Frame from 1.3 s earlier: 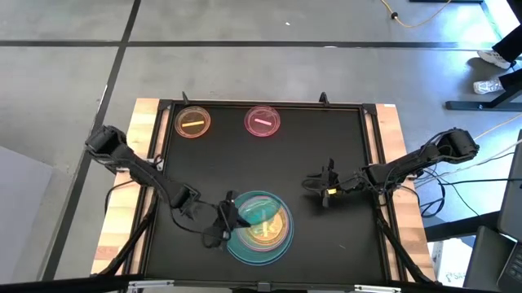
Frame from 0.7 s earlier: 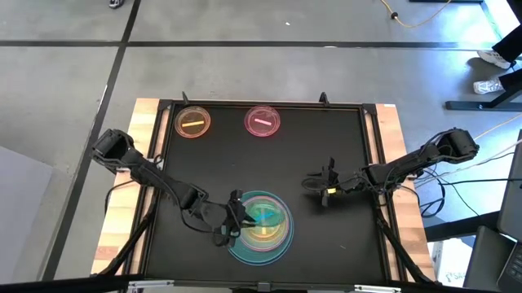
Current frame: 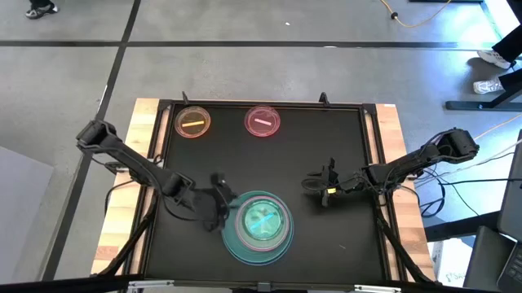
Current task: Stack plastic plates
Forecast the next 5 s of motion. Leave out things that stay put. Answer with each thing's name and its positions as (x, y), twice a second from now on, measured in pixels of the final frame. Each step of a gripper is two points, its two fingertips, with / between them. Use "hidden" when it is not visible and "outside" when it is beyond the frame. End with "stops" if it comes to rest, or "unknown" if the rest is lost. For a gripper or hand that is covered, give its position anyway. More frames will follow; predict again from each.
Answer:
small translucent orange plate: (193, 122) (193, 122) (193, 122) (193, 122) (193, 122) (192, 120) (204, 132) (217, 145) (230, 158) (255, 186) (261, 203)
left gripper: (233, 208)/(237, 197) (222, 187)/(224, 176) (212, 165)/(211, 155) (201, 144)/(198, 134) (197, 140)/(196, 130) (197, 135)/(197, 133) (207, 147)/(207, 145) (217, 160)/(217, 157) (228, 172)/(228, 168) (243, 202)/(244, 199) (249, 219)/(250, 216)

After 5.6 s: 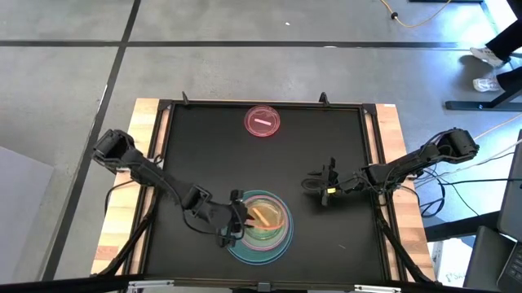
small translucent pink plate: (262, 120) (262, 120) (262, 120) (262, 120) (261, 120) (259, 122) (264, 144) (273, 185) (267, 214) (263, 217) (262, 218)
left gripper: (254, 227)/(254, 219) (248, 219)/(251, 208) (251, 186)/(251, 176) (254, 152)/(250, 143) (253, 136)/(250, 130) (252, 136)/(250, 133) (256, 157)/(255, 154) (262, 199)/(263, 196) (256, 227)/(257, 223) (255, 223)/(257, 215) (240, 198)/(242, 188)

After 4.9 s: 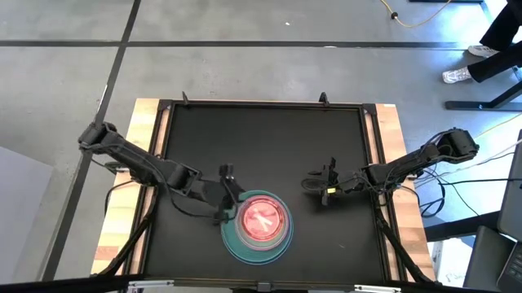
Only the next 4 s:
left gripper: (243, 203)/(245, 192) (227, 181)/(228, 173) (215, 167)/(215, 163) (209, 166)/(209, 164) stops
right gripper: (307, 182)/(308, 173) (307, 182)/(308, 173) (306, 185)/(307, 175) (309, 188)/(309, 178) (317, 187)/(317, 181) (325, 185)/(325, 183) stops

